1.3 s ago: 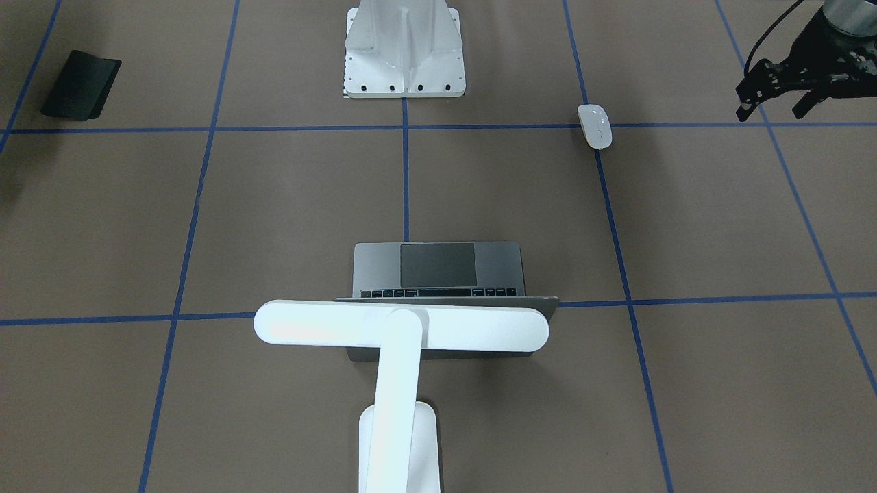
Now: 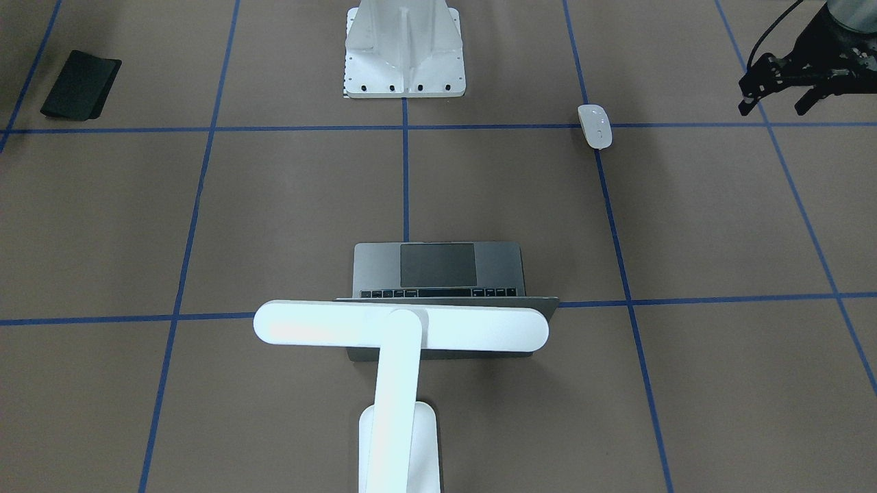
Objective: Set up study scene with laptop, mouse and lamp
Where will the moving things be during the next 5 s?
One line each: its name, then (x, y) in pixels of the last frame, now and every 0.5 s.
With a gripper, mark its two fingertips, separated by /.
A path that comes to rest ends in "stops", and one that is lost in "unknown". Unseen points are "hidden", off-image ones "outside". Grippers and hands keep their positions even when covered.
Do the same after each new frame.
robot's left gripper: (796, 112)/(743, 112) (806, 111)/(753, 111) (811, 111)/(757, 111) (814, 112)/(760, 112) (814, 112)/(761, 112) (816, 113)/(762, 113) stops
robot's right gripper: outside outside (1, 55)/outside (14, 52)/outside (20, 60)/outside (31, 65)/(3, 80) (44, 68)/(15, 85) (54, 72)/(23, 89) (67, 80)/(34, 94) stops

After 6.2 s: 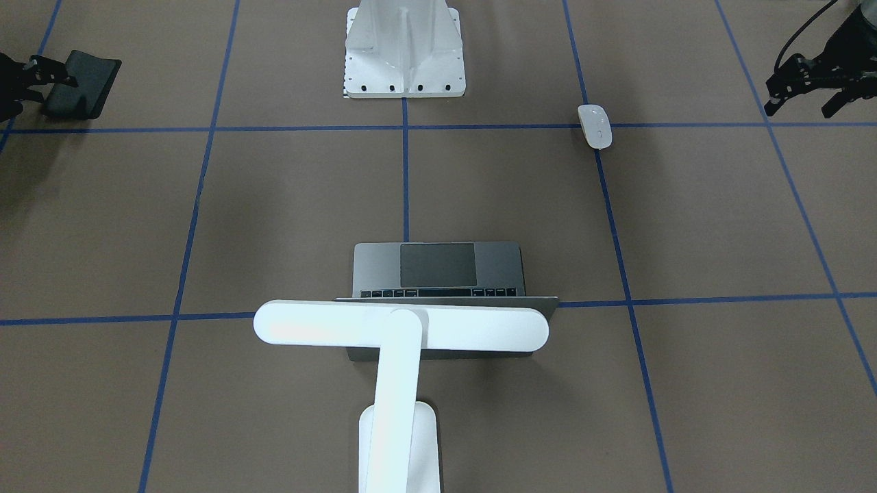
black mouse pad: (82, 85) (83, 85) (87, 85) (96, 84) (111, 85) (135, 89) (149, 106) (165, 128) (186, 149) (207, 170) (222, 185)
robot's left gripper: (823, 114)/(769, 112) (823, 115)/(770, 113) (823, 115)/(769, 113) (823, 115)/(770, 113) (819, 113)/(766, 111) (819, 113)/(766, 110) (819, 114)/(766, 111) (828, 115)/(774, 111) (839, 117)/(785, 113) (857, 124)/(803, 120) (867, 127)/(812, 122)
robot's right gripper: (76, 83)/(45, 98) (75, 85)/(51, 96) (72, 88)/(58, 95) (71, 89)/(71, 89) (92, 83)/(91, 84) (118, 85)/(117, 85) (131, 98)/(130, 98) (145, 121)/(144, 122) (155, 142)/(154, 143) (181, 169)/(180, 170) (216, 172)/(215, 172)

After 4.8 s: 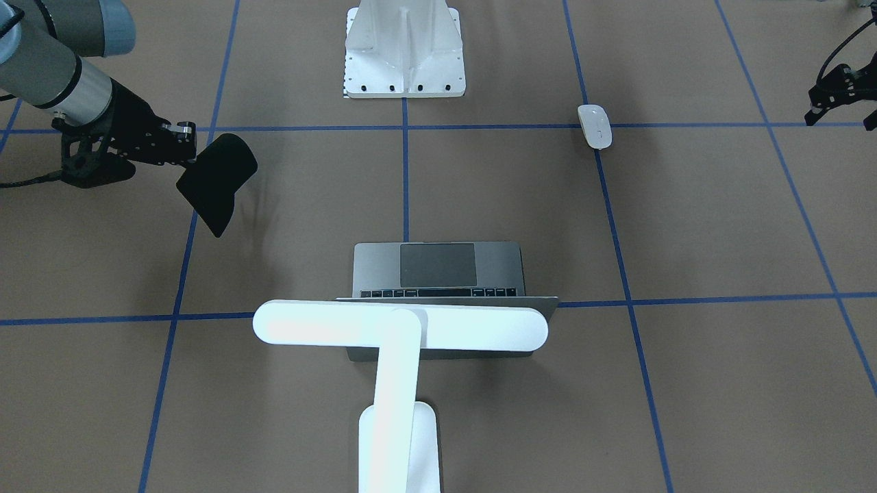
black mouse pad: (218, 181) (227, 191) (236, 200) (244, 211) (246, 223) (255, 240) (267, 258) (278, 275) stops
robot's left gripper: (864, 126)/(810, 121) (868, 126)/(813, 122) (869, 126)/(814, 121) (871, 125)/(816, 120) (872, 125)/(817, 120) (874, 125)/(818, 120) (874, 125)/(819, 120) (874, 125)/(819, 120) (873, 127)/(819, 125) (867, 125)/(816, 130) (818, 123)/(772, 132)
robot's right gripper: (202, 169)/(201, 169) (227, 176)/(226, 176) (230, 186)/(230, 186) (234, 198)/(233, 198) (234, 209)/(233, 209) (237, 220)/(236, 220) (249, 225)/(219, 225) (264, 220)/(202, 220) (244, 223)/(182, 220) (198, 210)/(136, 208) (164, 197)/(102, 196)

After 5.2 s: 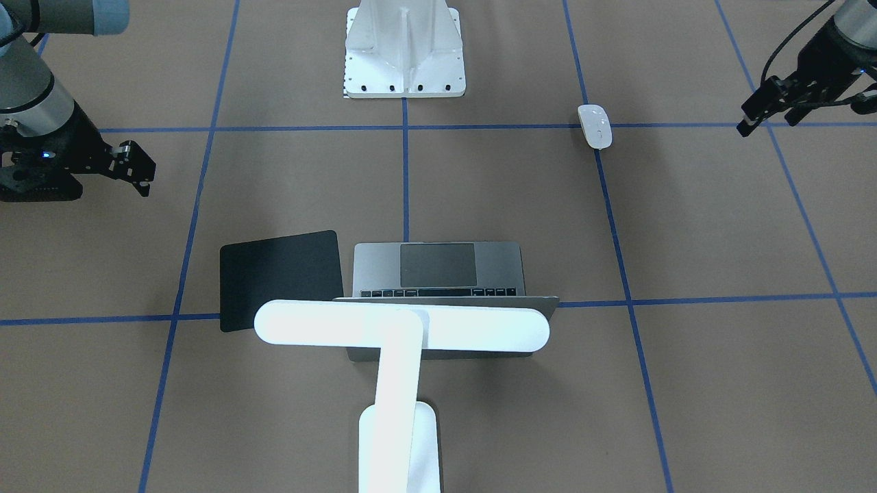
white computer mouse: (595, 126) (595, 126) (595, 126) (595, 126) (595, 126) (595, 126) (596, 126) (598, 127) (593, 126) (579, 123) (566, 120)
robot's left gripper: (789, 123)/(744, 133) (720, 127)/(675, 137) (685, 131)/(640, 141) (644, 139)/(601, 147) (628, 135)/(586, 142) (626, 128)/(585, 134) (622, 124)/(581, 130) (614, 126)/(584, 130) (611, 126)/(585, 129) (604, 121)/(577, 123) (587, 115)/(560, 116)
robot's right gripper: (147, 192)/(84, 194) (86, 186)/(21, 190) (19, 177)/outside outside outside outside stops

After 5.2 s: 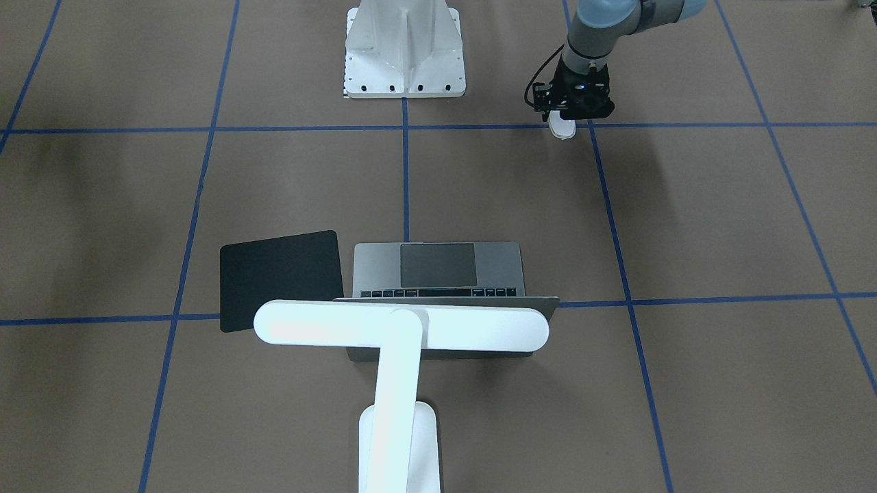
white computer mouse: (560, 119) (525, 128) (485, 140) (439, 158) (393, 176) (351, 197) (313, 220) (297, 238) (299, 253) (302, 267) (303, 272)
robot's left gripper: (571, 117)/(544, 118) (531, 124)/(503, 126) (500, 132)/(472, 135) (457, 143)/(428, 147) (411, 168)/(381, 173) (361, 189)/(330, 196) (321, 214)/(289, 222) (314, 234)/(282, 243) (321, 241)/(290, 249) (330, 245)/(288, 257) (328, 233)/(277, 244)
robot's right gripper: outside outside outside outside outside outside outside (5, 168)/outside stops

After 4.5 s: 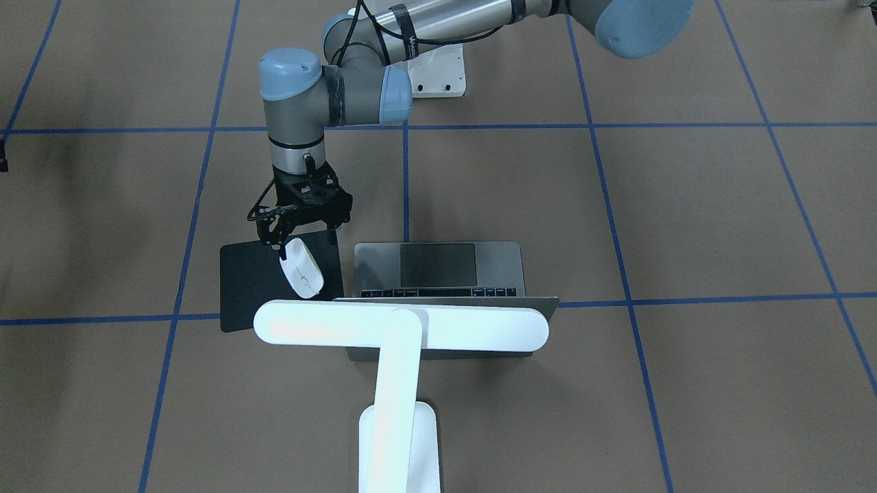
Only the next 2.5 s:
robot's left gripper: (330, 245)/(288, 257) (328, 233)/(277, 245) (394, 193)/(342, 200) (515, 158)/(463, 163) (634, 159)/(581, 161) (761, 177)/(704, 177)
robot's right gripper: (5, 166)/outside (6, 166)/outside outside outside outside outside

